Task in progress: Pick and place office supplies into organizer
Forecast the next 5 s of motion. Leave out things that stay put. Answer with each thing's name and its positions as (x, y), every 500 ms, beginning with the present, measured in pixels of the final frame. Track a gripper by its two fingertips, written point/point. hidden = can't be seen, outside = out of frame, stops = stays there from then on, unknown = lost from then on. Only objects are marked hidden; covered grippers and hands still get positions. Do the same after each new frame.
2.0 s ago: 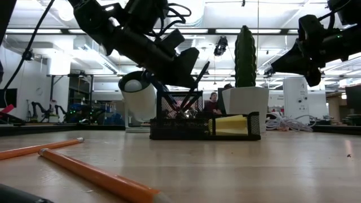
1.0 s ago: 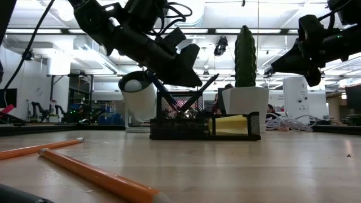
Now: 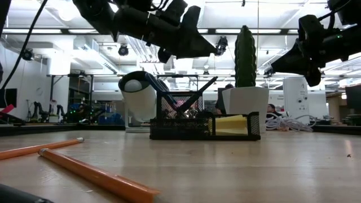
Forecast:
black pen: (197, 94) (197, 94) (197, 94) (197, 94) (197, 94) (197, 93) (197, 93) (197, 92) (200, 88) (204, 85) (203, 87)
robot's left gripper: (207, 53)/(211, 50) (205, 63)/(212, 59) (204, 69)/(214, 63) (203, 75)/(213, 70) (215, 61)/(225, 55) (214, 77)/(222, 74) (209, 83)/(217, 81) (213, 82)/(214, 81) (215, 77)/(216, 77) (221, 66)/(222, 65) (219, 70)/(220, 69)

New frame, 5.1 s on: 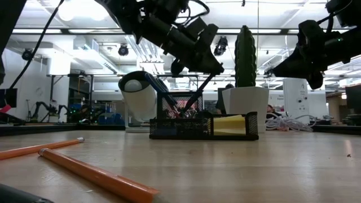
black pen: (203, 87) (199, 88) (196, 89) (197, 93) (193, 99) (188, 105) stops
robot's left gripper: (218, 69)/(219, 69) (213, 64)/(214, 63) (206, 73)/(207, 73) (205, 74)/(209, 71) (208, 40)/(211, 31) outside (119, 9)/outside (89, 74)/(58, 68) (76, 120)/(46, 121) (73, 135)/(42, 135) (69, 141)/(40, 142)

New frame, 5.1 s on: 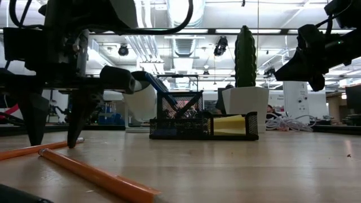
robot's left gripper: (68, 143)/(39, 144) (53, 147)/(49, 147) (63, 138)/(63, 138) (65, 122)/(64, 122) (68, 111)/(68, 111) (74, 110)/(70, 105) (70, 116)/(93, 112) (57, 140)/(84, 139) (63, 144)/(76, 143) (59, 148)/(60, 148) (60, 145)/(61, 145)

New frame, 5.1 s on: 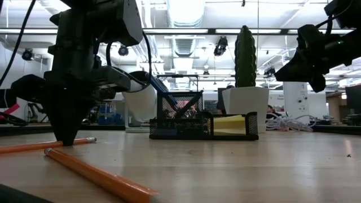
orange pencil: (45, 145) (47, 130) (49, 115) (49, 114) (50, 86) (95, 43) (155, 37) (176, 41) (183, 53) (187, 61) (188, 67)
robot's left gripper: (61, 144)/(61, 144) (62, 130)/(62, 130) (68, 113)/(68, 113) (67, 112)/(67, 112) (72, 88)/(72, 87) (131, 45)/(131, 45) (173, 29)/(173, 29) (178, 24)/(178, 24) (184, 31)/(184, 31) (187, 43)/(187, 43) (189, 47)/(189, 47)

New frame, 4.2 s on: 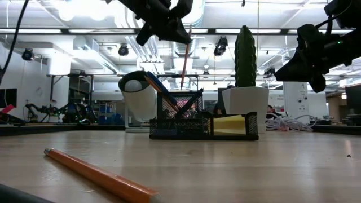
orange pencil: (186, 58) (187, 63) (188, 69) (190, 75) (188, 90) (179, 97) stops
robot's left gripper: (186, 40)/(186, 40) (187, 43)/(187, 43) (191, 50)/(191, 50) (190, 57)/(190, 57) (188, 67)/(188, 67) (196, 59)/(198, 56) (201, 24)/outside (108, 14)/outside (41, 26)/outside outside (47, 10)/outside
robot's right gripper: (274, 77)/(274, 79) (274, 77)/(275, 80) (274, 77)/(275, 80) (274, 78)/(275, 80) (274, 78)/(275, 80) (274, 78)/(275, 80) (274, 78)/(275, 80) (275, 80)/(276, 82) (275, 82)/(276, 84) (275, 88)/(276, 90) (276, 90)/(277, 92)

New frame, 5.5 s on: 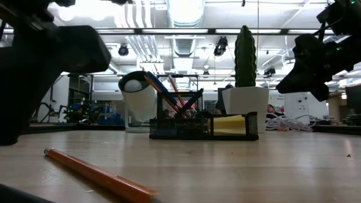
black pen: (18, 196) (18, 196) (18, 196) hidden hidden hidden (74, 56) (159, 40) (210, 34) (211, 47) (214, 57)
robot's left gripper: (9, 127)/outside (39, 136)/outside (33, 156)/outside (23, 167)/outside outside outside (51, 63)/(49, 62) (165, 42)/(165, 41) (205, 39)/(205, 39) (203, 45)/(204, 44) (201, 61)/(201, 60)

